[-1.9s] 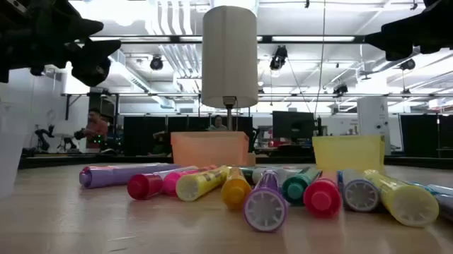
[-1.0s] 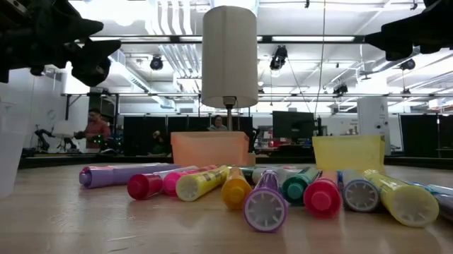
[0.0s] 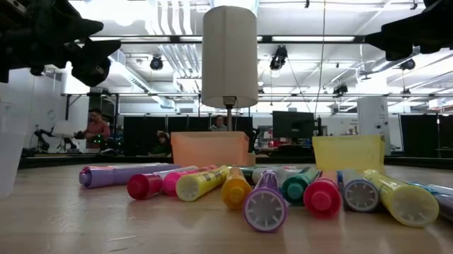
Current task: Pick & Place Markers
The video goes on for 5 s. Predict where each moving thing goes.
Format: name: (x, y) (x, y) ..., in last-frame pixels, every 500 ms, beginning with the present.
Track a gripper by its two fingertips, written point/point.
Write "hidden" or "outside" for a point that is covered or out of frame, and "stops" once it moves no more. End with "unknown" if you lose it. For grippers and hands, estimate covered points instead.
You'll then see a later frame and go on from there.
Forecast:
blue-capped marker: (338, 174) (338, 174) (338, 174) (338, 174) (338, 174) (338, 174) (338, 174) (335, 170) (332, 166) (336, 125) (345, 96)
robot's right gripper: (380, 34)/(365, 42) (376, 20)/(364, 42) (366, 25)/(360, 47) (354, 49)/(347, 67) (336, 109)/(340, 118) (350, 161)/(351, 159) (355, 172)/(356, 167) (337, 183)/(340, 178) (338, 176)/(338, 176) (340, 119)/(340, 119) (356, 90)/(357, 90)

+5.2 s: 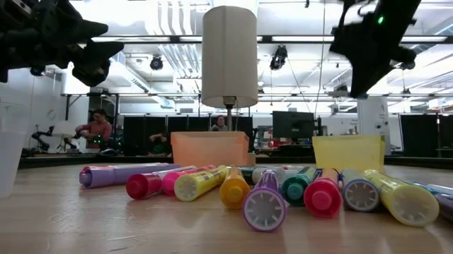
red-capped marker: (291, 169) (291, 169) (291, 169) (291, 169) (291, 169) (291, 169) (291, 169) (290, 169) (289, 161) (297, 135) (321, 102)
robot's right gripper: (355, 98)/(356, 98) (362, 127)/(364, 127) (364, 142)/(366, 141) (356, 142)/(368, 138) (315, 118)/(321, 117) (295, 114)/(294, 117) (298, 161)/(293, 156) (291, 176)/(287, 173) (293, 173)/(292, 173) (300, 129)/(300, 130) (324, 102)/(325, 102)

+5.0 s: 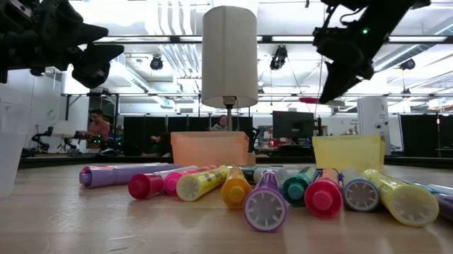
red-capped marker: (321, 102) (346, 109) (357, 126) hidden hidden hidden hidden hidden hidden hidden hidden
robot's right gripper: (324, 102)/(325, 102) (348, 110)/(349, 109) (360, 127)/(361, 126) (365, 142)/(367, 141) (358, 139)/(366, 136) (337, 122)/(345, 119) (302, 101)/(307, 102) (282, 105)/(283, 108) (280, 146)/(277, 143) (283, 153)/(280, 151) (287, 163)/(284, 160)

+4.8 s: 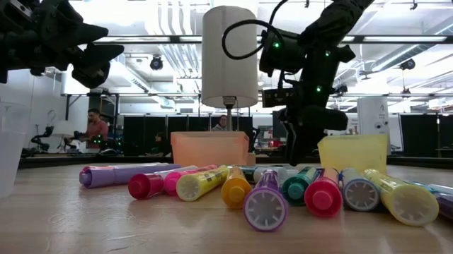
black-capped marker: (286, 171) (286, 171) (286, 171) (285, 144) (295, 128) (308, 116) (321, 104) (333, 109) (345, 113) (355, 117) (355, 117)
robot's right gripper: (293, 164)/(290, 162) (289, 174)/(286, 171) (288, 173)/(288, 173) (290, 147)/(290, 146) (297, 117)/(297, 117) (308, 115)/(308, 115) (327, 105)/(327, 105) (351, 98)/(352, 97) (367, 116)/(368, 115) (359, 118)/(360, 118) (356, 120)/(360, 117)

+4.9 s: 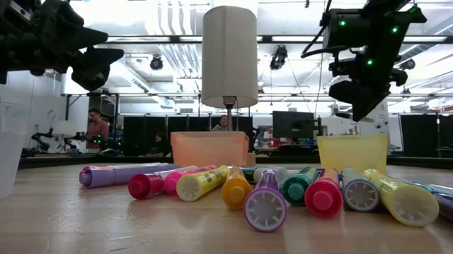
robot's right gripper: (357, 119)/(360, 118) (353, 120)/(361, 115) (353, 120)/(362, 115) (352, 115)/(362, 111) (352, 114)/(362, 110) (351, 115)/(361, 110) (339, 113)/(349, 111) (289, 78)/(296, 84) (274, 83)/(279, 92) (282, 125)/(290, 129) (305, 152)/(310, 151)

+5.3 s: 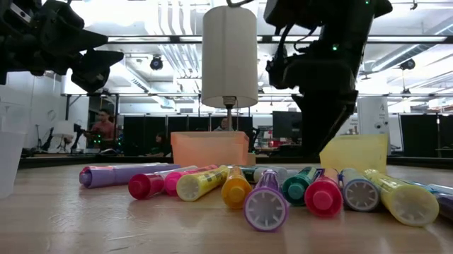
orange-capped marker: (309, 174) (309, 174) (309, 174) (309, 174) (309, 174) (320, 146) (332, 122) (351, 109) hidden hidden hidden
robot's right gripper: (308, 157)/(314, 155) (301, 159)/(308, 160) (303, 166)/(311, 167) (304, 176)/(313, 177) (310, 178)/(314, 178) (317, 163)/(318, 163) (339, 116)/(340, 115) (356, 99)/(358, 99) (363, 123)/(364, 123) (370, 137)/(372, 137) (368, 139)/(370, 138)

